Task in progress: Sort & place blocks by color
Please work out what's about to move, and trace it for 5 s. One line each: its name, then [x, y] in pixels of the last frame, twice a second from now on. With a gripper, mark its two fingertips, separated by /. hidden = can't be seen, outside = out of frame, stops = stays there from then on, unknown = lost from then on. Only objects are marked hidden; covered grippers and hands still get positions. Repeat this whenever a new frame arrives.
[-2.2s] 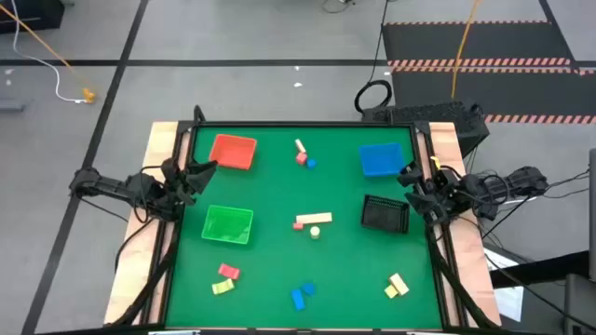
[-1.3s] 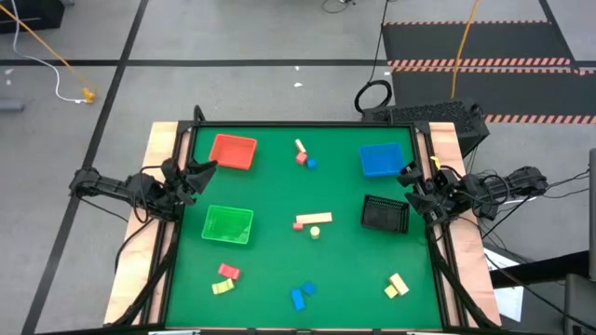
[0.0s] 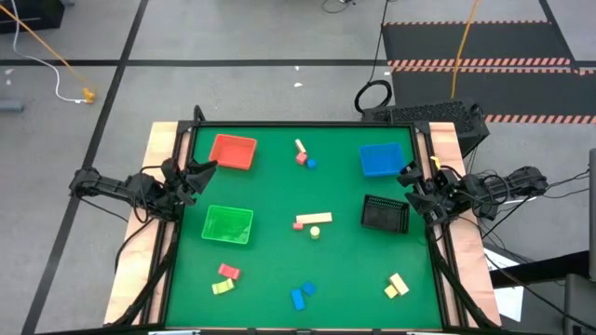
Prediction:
long wooden block: [314, 218] [314, 218] [314, 218] [314, 218] [314, 218] [314, 218] [313, 217] [312, 214] [324, 196] [355, 161] [379, 150]
robot's right gripper: [402, 198]/[395, 183] [403, 195]/[395, 181] [384, 177]/[385, 164] [343, 191]/[348, 179] [328, 222]/[330, 207] [322, 227]/[323, 213] [320, 221]/[322, 208] [322, 219]/[323, 212] [323, 207]/[325, 201] [370, 168]/[375, 164] [384, 163]/[389, 159]

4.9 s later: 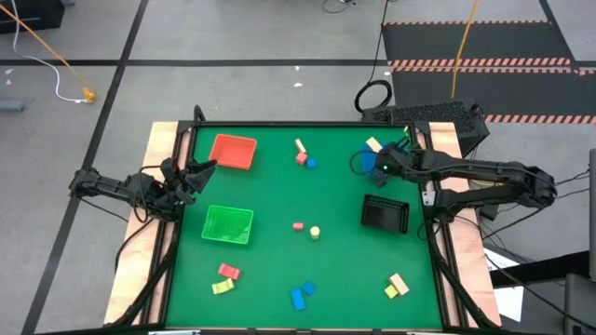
long wooden block: [379, 150] [382, 155] [389, 161] [390, 162] hidden [390, 162] stops
robot's left gripper: [216, 161]/[215, 168] [216, 161]/[214, 167] [219, 164]/[218, 170] [237, 195]/[234, 204] [246, 242]/[242, 252] [227, 282]/[223, 293] [227, 279]/[220, 291] [223, 263]/[217, 274] [227, 263]/[221, 274] [226, 261]/[221, 273] [230, 272]/[226, 280]
robot's right gripper: [384, 163]/[389, 159] [387, 165]/[393, 161] [387, 173]/[397, 165] [367, 164]/[377, 156] [345, 172]/[352, 163] [339, 189]/[343, 178] stops

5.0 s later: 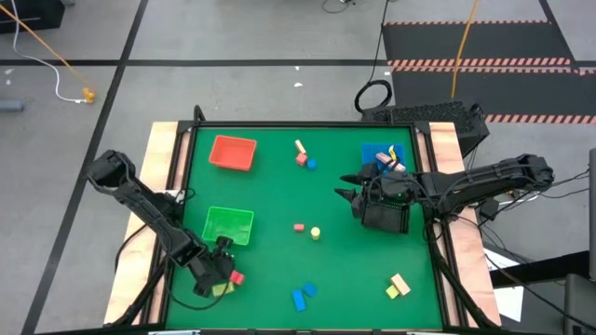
red arch block: [234, 276] [238, 232] [242, 187] [245, 151] [239, 153] [234, 155] stops
robot's left gripper: [230, 272]/[226, 280] [253, 248]/[252, 257] [250, 169]/[255, 177] [231, 142]/[238, 147] [227, 152]/[234, 156] [227, 151]/[237, 156] [250, 151]/[259, 159] [278, 199]/[278, 214] [277, 222]/[274, 239] stops
robot's right gripper: [335, 190]/[340, 179] [335, 190]/[340, 179] [336, 178]/[343, 169] [337, 180]/[344, 170] [337, 180]/[343, 171] [337, 181]/[343, 171] [335, 185]/[340, 175] [334, 205]/[337, 193] [325, 247]/[325, 232] [352, 258]/[360, 249] [389, 275]/[402, 270]

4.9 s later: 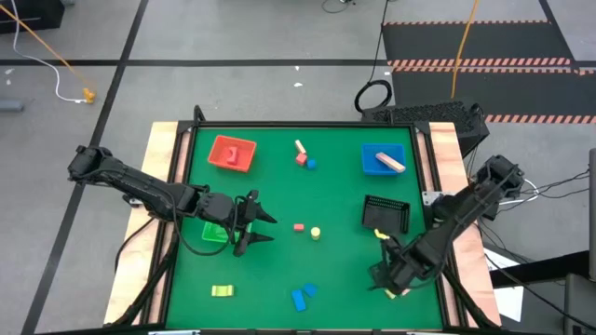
short wooden block: [399, 284] hidden hidden [399, 283] [376, 223] [383, 175] [381, 162] [377, 162] stops
robot's left gripper: [277, 223]/[274, 239] [277, 223]/[274, 239] [275, 226]/[272, 242] [275, 226]/[272, 242] [279, 218]/[277, 234] [282, 207]/[281, 222] [282, 195]/[283, 210] [287, 185]/[289, 200] [292, 161]/[299, 171] [296, 155]/[306, 162] [293, 153]/[304, 160]
robot's right gripper: [387, 274]/[400, 268] [393, 284]/[405, 278] [394, 281]/[405, 275] [393, 281]/[399, 278] [370, 206]/[375, 203] [382, 165]/[390, 163] [376, 152]/[385, 150] [368, 149]/[384, 144] [360, 150]/[374, 144] stops

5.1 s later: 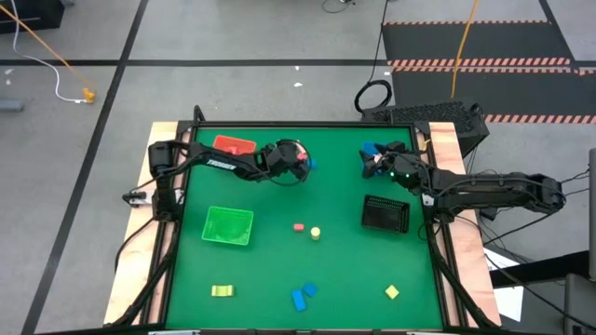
red cube: [301, 158] hidden hidden hidden hidden hidden hidden hidden [237, 157] stops
robot's left gripper: [294, 153]/[304, 159] [294, 154]/[305, 160] [293, 152]/[305, 159] [299, 161]/[304, 165] [275, 149]/[281, 154] [245, 153]/[251, 155] [241, 155]/[250, 158] [268, 158]/[275, 165] [282, 181]/[286, 191] [290, 210]/[290, 223] [305, 226]/[304, 239]
robot's right gripper: [360, 150]/[374, 144] [360, 150]/[374, 144] [360, 150]/[374, 144] [360, 149]/[374, 143] [360, 149]/[373, 143] [360, 148]/[373, 143] [360, 148]/[373, 143] [360, 148]/[373, 143] [360, 148]/[373, 143] [359, 147]/[373, 142] [349, 160]/[355, 156]

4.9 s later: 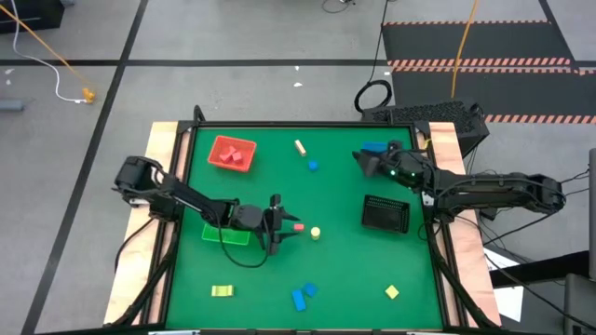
robot's left gripper: [300, 222]/[299, 235] [316, 225]/[315, 238] [319, 224]/[319, 236] [319, 225]/[319, 237] [315, 223]/[315, 236] [317, 223]/[317, 235] [322, 227]/[322, 235] [299, 221]/[299, 230] [232, 209]/[236, 216] [221, 211]/[229, 221] [246, 218]/[252, 230]
robot's right gripper: [352, 152]/[360, 150] [345, 179]/[350, 170] [345, 181]/[350, 171] [345, 178]/[351, 169] [345, 178]/[351, 169] [345, 178]/[351, 169] [345, 178]/[351, 169] [345, 178]/[351, 169] [346, 174]/[350, 165] [348, 206]/[347, 193] [351, 231]/[352, 216]

